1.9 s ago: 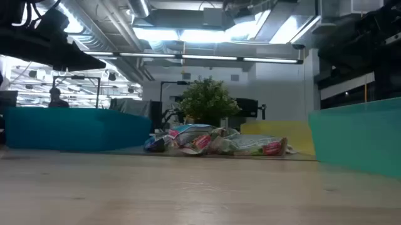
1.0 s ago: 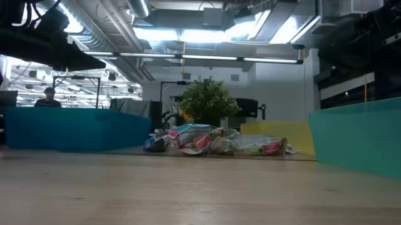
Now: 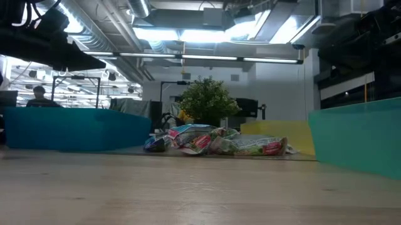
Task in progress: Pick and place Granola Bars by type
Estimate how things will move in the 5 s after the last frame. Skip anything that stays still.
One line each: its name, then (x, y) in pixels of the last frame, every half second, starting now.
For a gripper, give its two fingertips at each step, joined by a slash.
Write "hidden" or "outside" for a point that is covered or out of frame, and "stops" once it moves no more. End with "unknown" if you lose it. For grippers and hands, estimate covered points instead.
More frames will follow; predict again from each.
robot's left gripper: (105, 65)/(105, 65) (105, 65)/(105, 65) (105, 65)/(105, 65) (105, 65)/(105, 65) (105, 65)/(105, 65) (105, 65)/(105, 65) (105, 65)/(105, 65) (104, 65)/(104, 65) (107, 57)/(107, 57) (104, 26)/(104, 26) (108, 9)/(108, 9)
robot's right gripper: (319, 55)/(318, 55) (319, 54)/(318, 55) (319, 54)/(318, 55) (319, 55)/(318, 55) (319, 54)/(318, 55) (319, 55)/(318, 55) (319, 55)/(318, 55) (319, 55)/(318, 55) (317, 45)/(316, 46) (310, 44)/(310, 45) (307, 21)/(307, 25)

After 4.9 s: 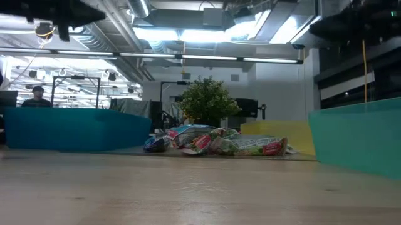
dark blue granola bar: (158, 142) (158, 142) (158, 142) (158, 142) (158, 142) (158, 142) (157, 142) (157, 142) (162, 131) (186, 48) hidden
robot's left gripper: (106, 17)/(106, 17) outside (169, 12)/(169, 12) (168, 44)/(168, 44) (163, 92)/(170, 90) (156, 122)/(168, 123) (154, 139)/(165, 142) (157, 140)/(165, 142) (167, 134)/(168, 134) (198, 52)/(198, 52) outside
robot's right gripper: (309, 26)/(308, 30) (298, 0)/(298, 5) (296, 2)/(296, 7) (296, 2)/(296, 7) (296, 9)/(296, 13) (299, 19)/(298, 23) stops

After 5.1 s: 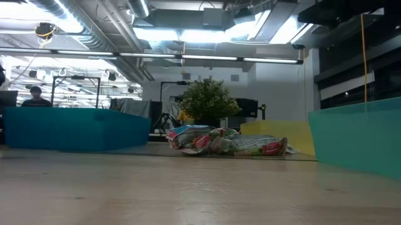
dark blue granola bar: hidden (143, 9) (127, 36) hidden hidden hidden hidden hidden hidden hidden hidden
robot's left gripper: outside (152, 2)/(152, 2) (131, 45)/(131, 45) (126, 79)/(126, 79) (108, 119)/(108, 119) (105, 126)/(104, 126) (116, 115)/(115, 115) (151, 73)/(152, 71) (175, 56)/(176, 51) (189, 71)/(194, 66) (186, 112)/(193, 109)

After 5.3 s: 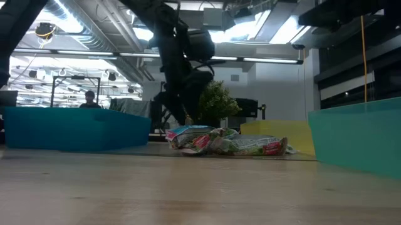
red and silver granola bar: hidden hidden hidden hidden (206, 56) (211, 41) (218, 22) (226, 3) stops
robot's left gripper: (183, 124)/(192, 121) (182, 136)/(195, 133) (182, 141)/(191, 139) (183, 140)/(185, 140) (204, 84)/(205, 83) (211, 18)/(212, 18) (219, 9)/(219, 8) outside outside outside outside
robot's right gripper: (299, 20)/(298, 24) (300, 25)/(299, 29) (300, 26)/(299, 29) (300, 26)/(299, 29) (300, 25)/(299, 28) (300, 25)/(299, 28) (289, 20)/(289, 25) (255, 3)/(256, 21) outside/(225, 9) outside/(218, 9) outside/(218, 3)

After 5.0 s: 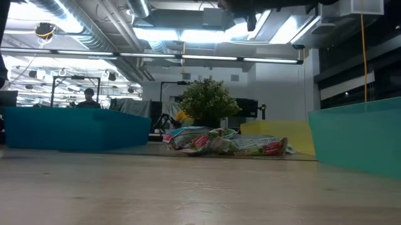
red and silver granola bar: (226, 3) (232, 5) (258, 8) (279, 38) (278, 83) (278, 110) (278, 127) (278, 131) hidden hidden hidden
robot's left gripper: outside outside (204, 5)/(207, 1) (206, 5)/(208, 1) (205, 6)/(208, 2) (203, 8)/(206, 4) (203, 8)/(206, 4) (203, 8)/(206, 4) (193, 27)/(196, 23) (174, 79)/(179, 77) (179, 98)/(187, 94)
robot's right gripper: outside/(218, 3) outside (258, 13)/(259, 16) (275, 45)/(277, 48) (275, 92)/(276, 93) (277, 121)/(278, 122) (279, 135)/(280, 135) (278, 134)/(281, 135) (274, 107)/(280, 110) (270, 55)/(272, 59) (273, 35)/(274, 38)

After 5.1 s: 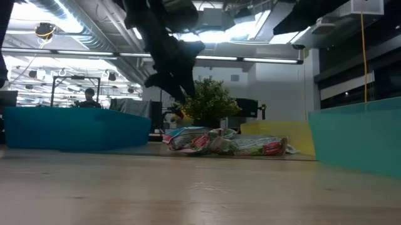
blue and silver granola bar: (190, 134) (190, 134) (190, 134) (195, 136) (198, 136) (203, 91) (209, 45) (214, 18) hidden hidden (93, 49)
robot's left gripper: (184, 102)/(191, 98) (194, 120)/(206, 115) (187, 144)/(203, 140) (204, 137)/(217, 131) (201, 139)/(207, 136) (207, 107)/(207, 107) (205, 47)/(205, 47) outside outside (113, 4)/(113, 4) (95, 66)/(95, 66)
robot's right gripper: (274, 30)/(274, 33) (282, 16)/(280, 20) (285, 15)/(283, 18) (285, 17)/(283, 20) (286, 18)/(284, 21) (285, 17)/(283, 20) (284, 14)/(282, 17) stops

